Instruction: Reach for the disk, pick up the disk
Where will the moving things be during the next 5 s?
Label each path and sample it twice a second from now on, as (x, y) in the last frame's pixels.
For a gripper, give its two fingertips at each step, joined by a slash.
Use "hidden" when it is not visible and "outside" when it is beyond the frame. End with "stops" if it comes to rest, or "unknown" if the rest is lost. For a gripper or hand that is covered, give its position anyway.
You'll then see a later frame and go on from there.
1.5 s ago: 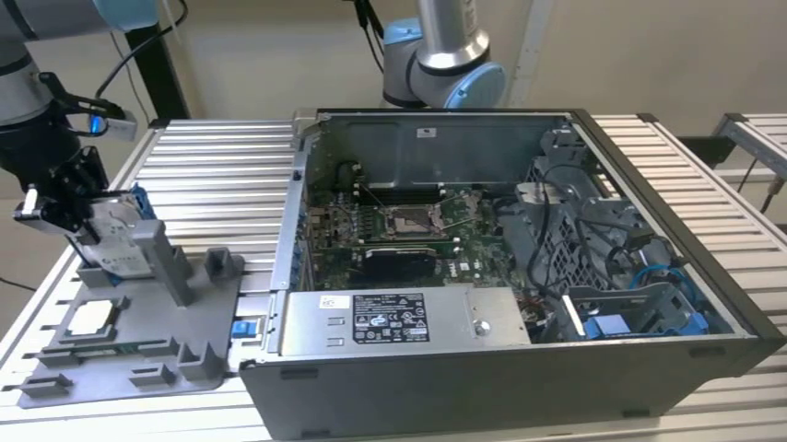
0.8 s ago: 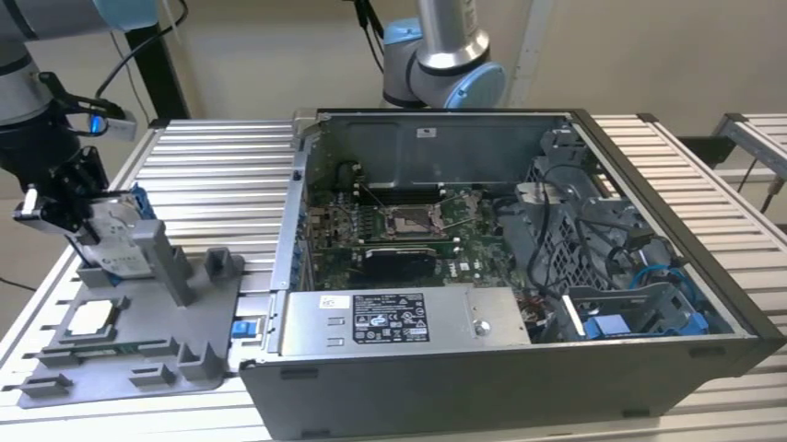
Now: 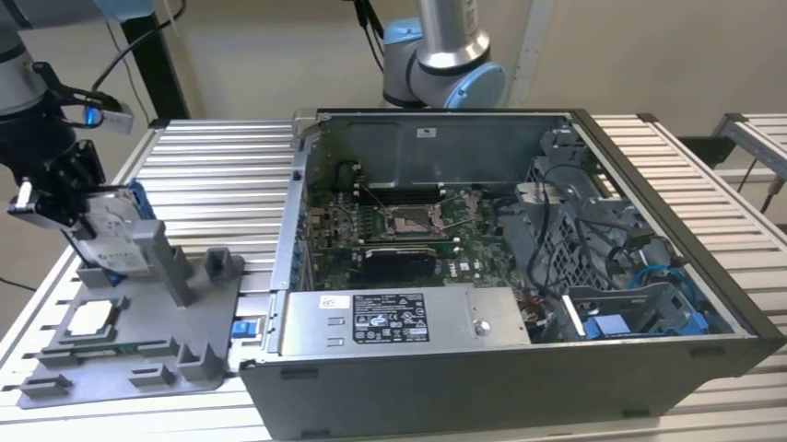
hard disk in blue caddy: (116, 233) (113, 229) (110, 226) (108, 222) (105, 217) (101, 212) (98, 207) (94, 201) (90, 196) (88, 192) (85, 187)
black robot gripper: (86, 237)/(92, 226) (83, 233)/(89, 222) (80, 229)/(86, 219) (77, 225)/(83, 215) (74, 221)/(80, 211) (70, 216)/(77, 206) (66, 210)/(73, 200) (62, 205)/(69, 195) (58, 200)/(66, 190) (55, 195)/(62, 186) (52, 191)/(59, 181)

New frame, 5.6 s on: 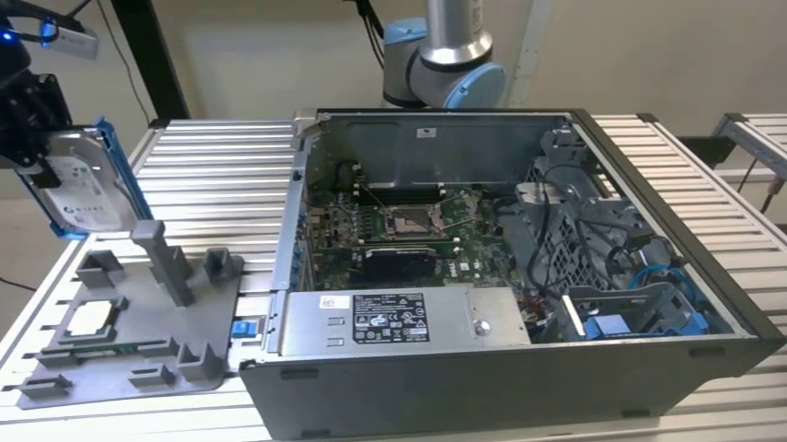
hard disk in blue caddy: (81, 182) (78, 176) (74, 171) (71, 165) (68, 161) (65, 156) (62, 151) (59, 147) (57, 142) (54, 136) (49, 129)
black robot gripper: (48, 185)/(55, 176) (45, 181)/(52, 171) (41, 176)/(48, 166) (37, 169)/(45, 161) (33, 165)/(41, 156) (30, 159)/(38, 151) (27, 155)/(35, 146) (24, 151)/(32, 142) (21, 147)/(30, 138) (17, 141)/(25, 132) (12, 134)/(21, 125)

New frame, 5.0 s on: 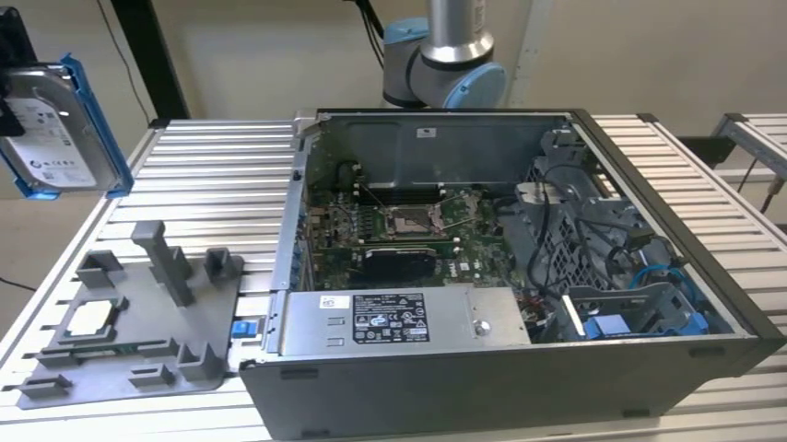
hard disk in blue caddy: (49, 129) (43, 119) (37, 111) (32, 103) (29, 94) (25, 88) (22, 83) (21, 81) (23, 81) (29, 81) (39, 81)
black robot gripper: (12, 134)/(21, 125) (6, 124)/(15, 116) (2, 115)/(9, 107) (0, 108)/(5, 101) outside outside outside outside outside outside (1, 85)/(10, 79)

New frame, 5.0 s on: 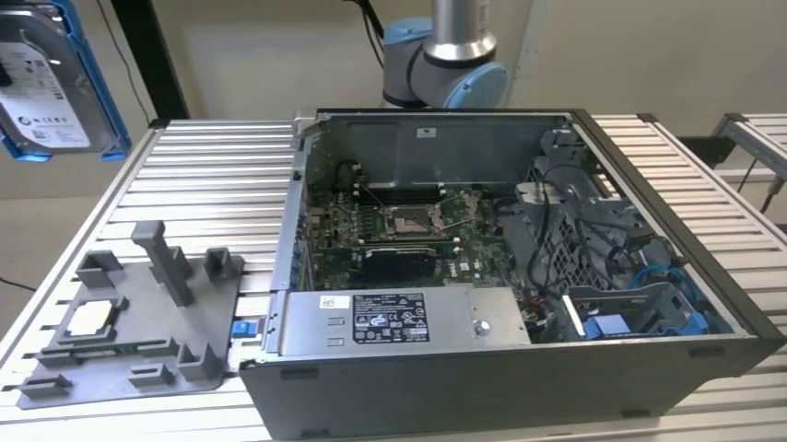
hard disk in blue caddy: (39, 81) (52, 81) (65, 80) (77, 80) (90, 80) (101, 80) (112, 80) (124, 80) (135, 80) (148, 80) (160, 80)
black robot gripper: (1, 85)/(10, 79) (14, 84)/(23, 78) (27, 84)/(36, 78) (40, 84)/(49, 78) (53, 83)/(61, 77) (65, 83)/(73, 77) (77, 83)/(85, 77) (90, 83)/(97, 77) (102, 83)/(110, 77) (116, 83)/(122, 77) (129, 83)/(135, 77)

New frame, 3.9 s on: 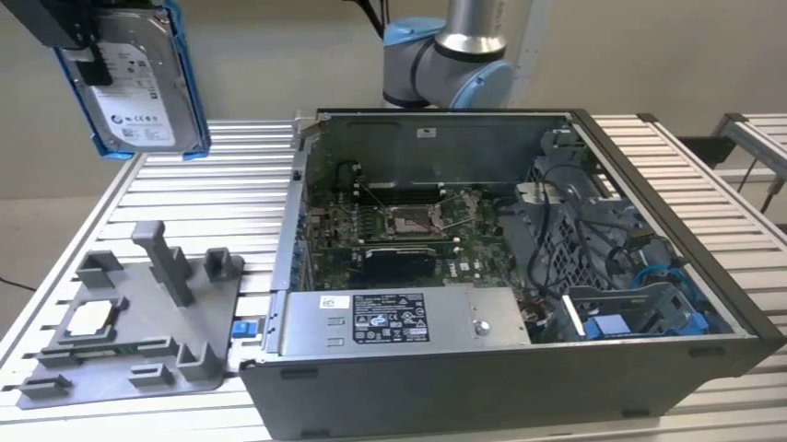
hard disk in blue caddy: (133, 80) (145, 80) (157, 80) (170, 80) (182, 80) (194, 80) (207, 80) (219, 80) (231, 80) (243, 80) (255, 80)
black robot gripper: (100, 83)/(107, 77) (113, 83)/(120, 77) (126, 83)/(133, 77) (139, 83)/(146, 76) (153, 82)/(159, 76) (166, 82)/(171, 76) (179, 82)/(184, 76) (192, 82)/(197, 76) (204, 82)/(209, 76) (216, 81)/(221, 75) (229, 81)/(234, 75)

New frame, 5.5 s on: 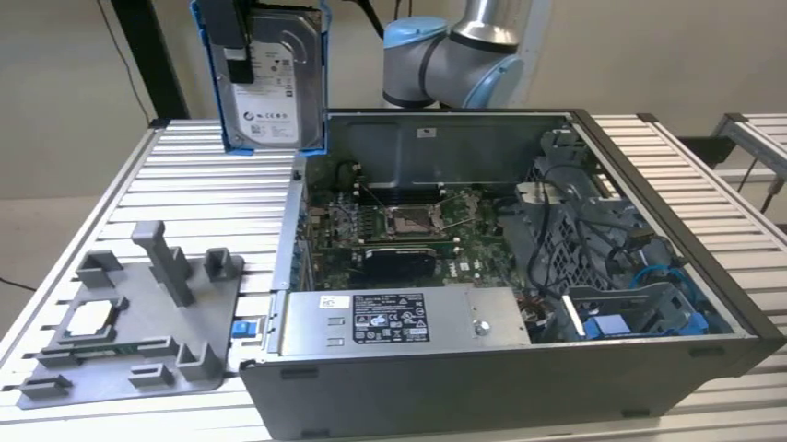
hard disk in blue caddy: (267, 80) (279, 79) (291, 79) (304, 79) (315, 79) (327, 79) (338, 79) (348, 79) (357, 79) (367, 79) (377, 79)
black robot gripper: (242, 81)/(246, 75) (255, 81)/(258, 75) (268, 81)/(271, 75) (280, 81)/(282, 75) (291, 81)/(293, 75) (302, 81)/(304, 75) (312, 81)/(315, 75) (322, 81)/(324, 74) (332, 80)/(334, 74) (342, 80)/(344, 74) (352, 80)/(354, 74)

